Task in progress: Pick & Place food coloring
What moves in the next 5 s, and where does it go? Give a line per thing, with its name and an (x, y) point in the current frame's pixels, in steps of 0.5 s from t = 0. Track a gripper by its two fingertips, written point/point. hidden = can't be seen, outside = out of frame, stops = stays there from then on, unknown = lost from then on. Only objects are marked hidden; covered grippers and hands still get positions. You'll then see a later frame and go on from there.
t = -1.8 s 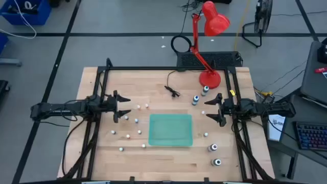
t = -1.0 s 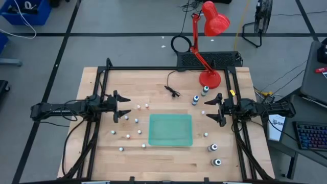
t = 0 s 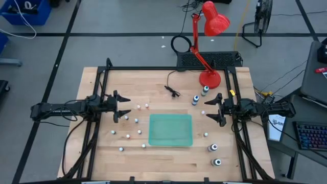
robot's right gripper: (204, 115)/(203, 105) (204, 115)/(203, 105) (204, 115)/(204, 104) (205, 108)/(205, 100) (205, 107)/(205, 98) (204, 103)/(206, 98) (205, 106)/(209, 101) (201, 109)/(204, 104) (200, 113)/(204, 108) stops

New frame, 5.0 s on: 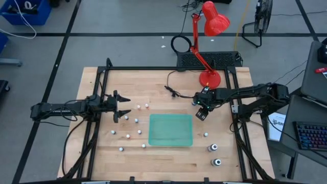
robot's right gripper: (201, 112)/(204, 109) (201, 112)/(204, 109) (201, 113)/(203, 110) (201, 113)/(203, 110) (201, 113)/(203, 110) (201, 112)/(202, 111) (193, 109)/(194, 107) (182, 120)/(182, 118) (179, 122)/(179, 121) (178, 125)/(178, 121) (195, 123)/(197, 117)

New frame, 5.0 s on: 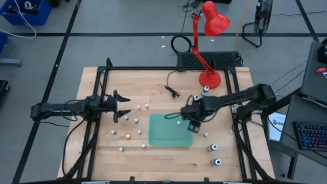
robot's right gripper: (195, 123)/(197, 117) (204, 132)/(208, 127) (203, 137)/(206, 132) (203, 136)/(206, 131) (204, 136)/(207, 131) (205, 136)/(208, 132) (205, 137)/(208, 133) (205, 134)/(206, 132) (197, 121)/(198, 120) (185, 122)/(185, 120) (185, 123)/(185, 122)

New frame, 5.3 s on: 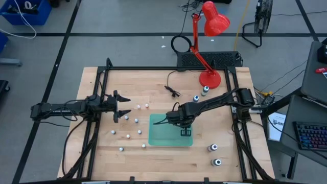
robot's left gripper: (132, 101)/(132, 110) (132, 101)/(132, 110) (132, 101)/(132, 110) (132, 101)/(132, 110) (132, 101)/(132, 110) (132, 100)/(132, 110) (131, 100)/(132, 110) (131, 99)/(132, 108) (133, 90)/(137, 98) (148, 98)/(149, 108) (146, 101)/(147, 110)
robot's right gripper: (184, 124)/(185, 123) (186, 126)/(186, 121) (191, 121)/(193, 114) (199, 108)/(203, 102) (198, 107)/(199, 100) (202, 104)/(203, 98) stops

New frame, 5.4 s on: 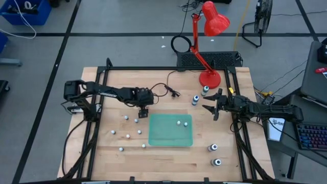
robot's left gripper: (147, 100)/(148, 109) (147, 102)/(148, 110) (147, 104)/(148, 108) (148, 104)/(148, 106) (154, 104)/(153, 106) (157, 119)/(157, 121) (156, 121)/(155, 123) (157, 120)/(157, 122) (158, 119)/(157, 123) (149, 106)/(150, 112) (132, 97)/(137, 104)

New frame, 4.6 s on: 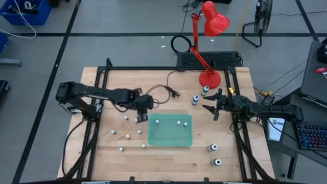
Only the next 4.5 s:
robot's left gripper: (145, 102)/(146, 108) (131, 97)/(136, 104) (131, 99)/(135, 105) (134, 102)/(138, 108) (138, 103)/(141, 110) (138, 104)/(141, 111) (138, 103)/(141, 110) (138, 105)/(140, 109) (140, 106)/(140, 108) (154, 104)/(154, 106)

